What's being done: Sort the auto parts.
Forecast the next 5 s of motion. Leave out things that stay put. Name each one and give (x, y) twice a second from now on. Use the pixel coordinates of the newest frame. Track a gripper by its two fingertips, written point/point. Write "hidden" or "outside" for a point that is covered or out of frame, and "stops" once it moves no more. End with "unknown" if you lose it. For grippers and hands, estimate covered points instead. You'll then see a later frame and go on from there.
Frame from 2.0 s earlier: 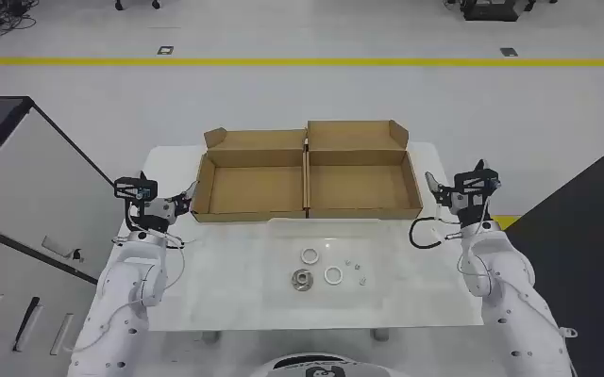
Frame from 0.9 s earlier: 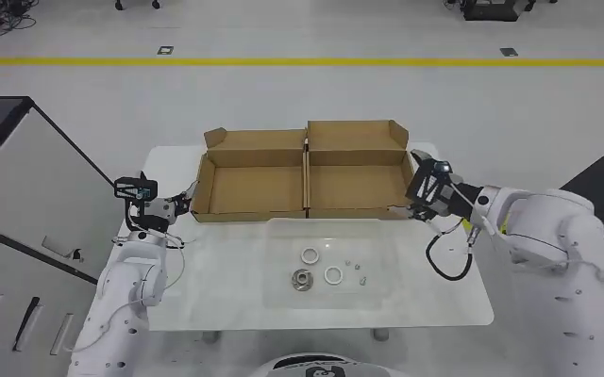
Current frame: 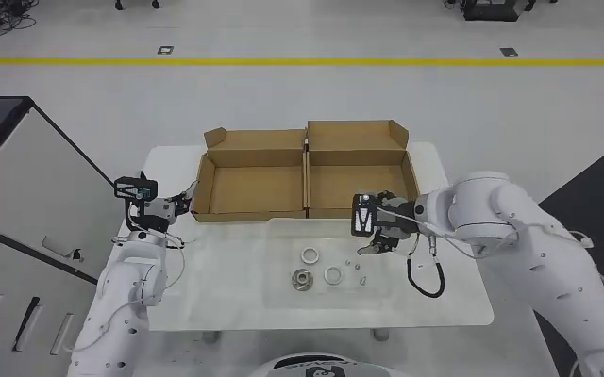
robot's right gripper: (360, 256)/(363, 193) (375, 280)/(367, 219) (381, 284)/(369, 224) (379, 284)/(368, 224) (374, 286)/(366, 226) (370, 288)/(361, 242) (370, 288)/(364, 259) (369, 291)/(364, 264) (367, 290)/(362, 268) (366, 288)/(363, 271) (364, 278)/(364, 278)

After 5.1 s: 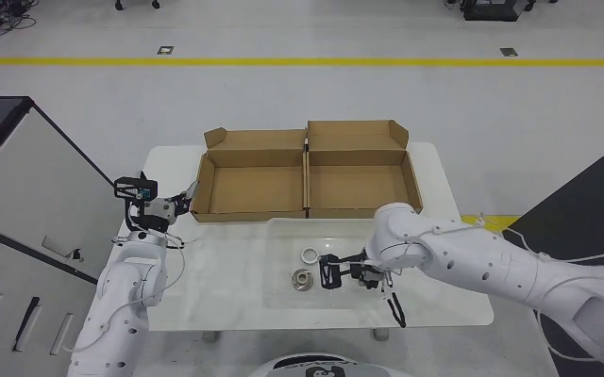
small silver bolt: (361, 282) (358, 273) (354, 259) (343, 220) (359, 186) (408, 150) (450, 149) (466, 143) (415, 150) (430, 153) (482, 144)
robot's right gripper: (362, 277)/(362, 277) (361, 259)/(361, 259) (360, 257)/(360, 256) (347, 213)/(347, 213) (348, 182)/(348, 182) (404, 147)/(403, 146) (408, 153)/(407, 152) (476, 130)/(474, 130) (382, 152)/(381, 152) (412, 160)/(410, 160) (500, 134)/(497, 134)

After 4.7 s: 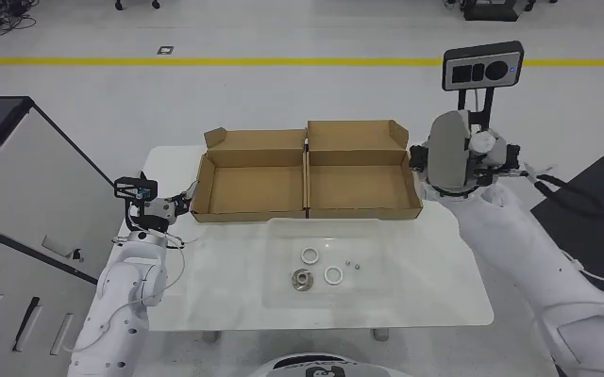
small silver bolt: (482, 142) (481, 145) (390, 169) (423, 160) (457, 151) (441, 143) (385, 136) (344, 133) (337, 136) (356, 148) (374, 168)
robot's right gripper: (461, 147)/(459, 147) (462, 148)/(460, 148) (385, 167)/(384, 167) (439, 151)/(438, 151) (452, 152)/(450, 152) (446, 149)/(445, 150) (387, 137)/(386, 137) (342, 130)/(342, 130) (339, 132)/(340, 132) (366, 146)/(366, 146) (378, 167)/(379, 167)

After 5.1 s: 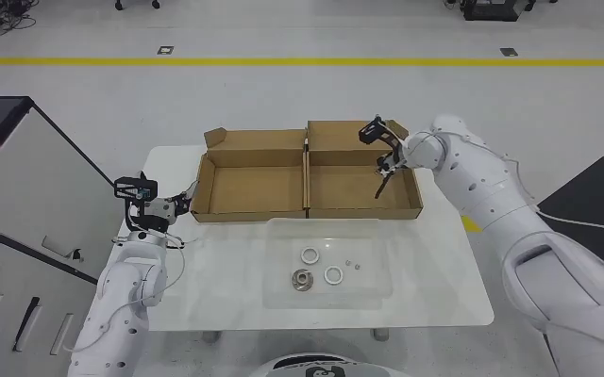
small silver bolt: (377, 172) (383, 189) (385, 192) hidden hidden hidden (388, 190) (388, 190) (388, 190) (388, 190) hidden
robot's right gripper: (381, 170)/(382, 169) (389, 188)/(389, 188) (391, 192)/(391, 192) (378, 195)/(403, 176) (370, 181)/(403, 149) (353, 227)/(376, 181) (357, 268)/(368, 214) (362, 276)/(370, 221) (363, 281)/(369, 226) (363, 287)/(366, 234) (365, 278)/(367, 251)

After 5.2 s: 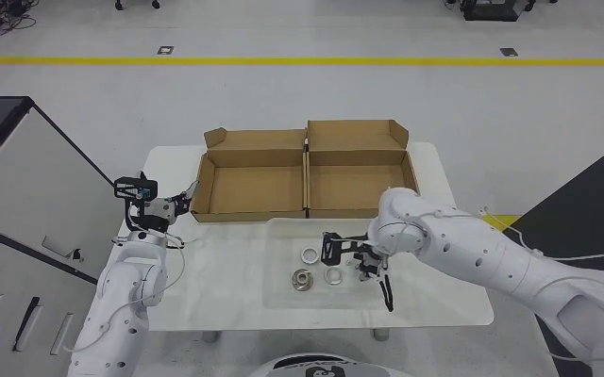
small silver flange bolt: (358, 267) (358, 267) (358, 267) (357, 265) (356, 261) (352, 254) (347, 226) (355, 185) (390, 161) (424, 154) (457, 142)
robot's right gripper: (364, 280)/(365, 253) (360, 278)/(361, 253) (358, 272)/(360, 253) (359, 262)/(359, 262) (358, 256)/(358, 256) (359, 255)/(359, 255) (351, 221)/(351, 221) (347, 184)/(347, 184) (394, 151)/(393, 151) (414, 154)/(413, 154) (518, 132)/(515, 133)

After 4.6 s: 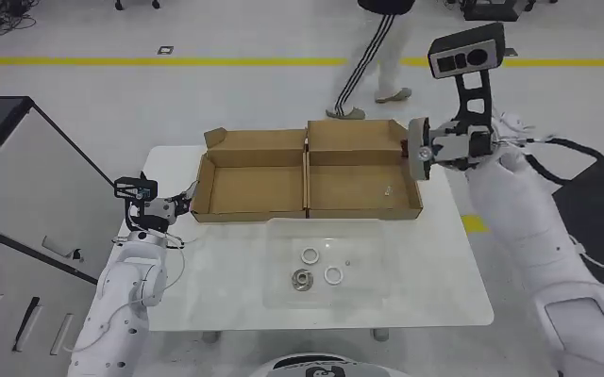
small silver flange bolt: (425, 154) (465, 139) (452, 145) (445, 143) (490, 119) (452, 134) (473, 126) (491, 117) stops
robot's right gripper: (415, 154)/(414, 154) (529, 126)/(527, 126) (421, 151)/(419, 151) (418, 154)/(417, 154) (489, 115)/(487, 115) (405, 150)/(403, 150) (455, 128)/(453, 128) (469, 122)/(467, 122) stops

